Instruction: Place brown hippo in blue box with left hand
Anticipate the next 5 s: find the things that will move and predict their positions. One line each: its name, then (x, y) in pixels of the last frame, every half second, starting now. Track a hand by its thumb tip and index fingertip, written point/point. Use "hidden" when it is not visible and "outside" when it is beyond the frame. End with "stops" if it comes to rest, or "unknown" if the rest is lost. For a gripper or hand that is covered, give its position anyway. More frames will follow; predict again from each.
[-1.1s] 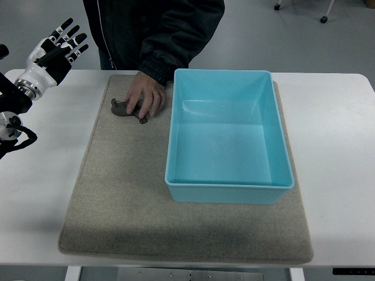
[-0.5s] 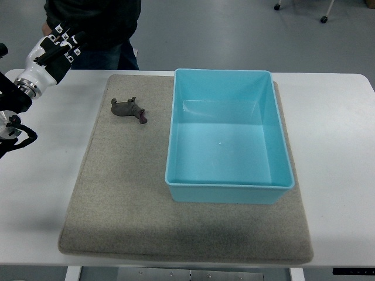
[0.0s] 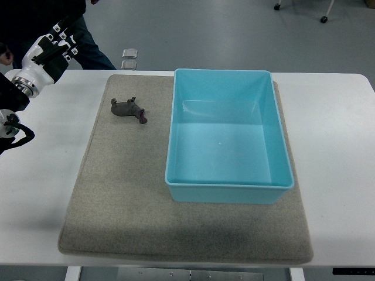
black and white robot hand (left): (82, 34)/(68, 18) (96, 48)/(86, 23) (111, 62)/(104, 28) (120, 82)/(119, 42) (124, 103)/(130, 64) (126, 117)/(135, 80) (125, 118)/(134, 84) (125, 119)/(133, 89) (126, 116)/(134, 93) (125, 114)/(133, 97) (126, 109)/(132, 96)

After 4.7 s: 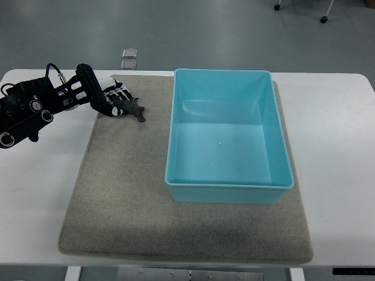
brown toy hippo: (128, 108) (130, 102) (155, 102) (187, 103) (218, 105) (227, 139) (226, 141) (219, 143) (214, 145) stops
black and white robot hand (left): (125, 112)/(132, 98) (126, 107)/(132, 93) (150, 106)/(158, 93) (180, 107)/(191, 94) (210, 109)/(223, 95) (221, 142)/(234, 129) (220, 144)/(233, 132) (221, 133)/(239, 98) (209, 97)/(219, 51) (172, 45)/(160, 9) (134, 35)/(117, 12)

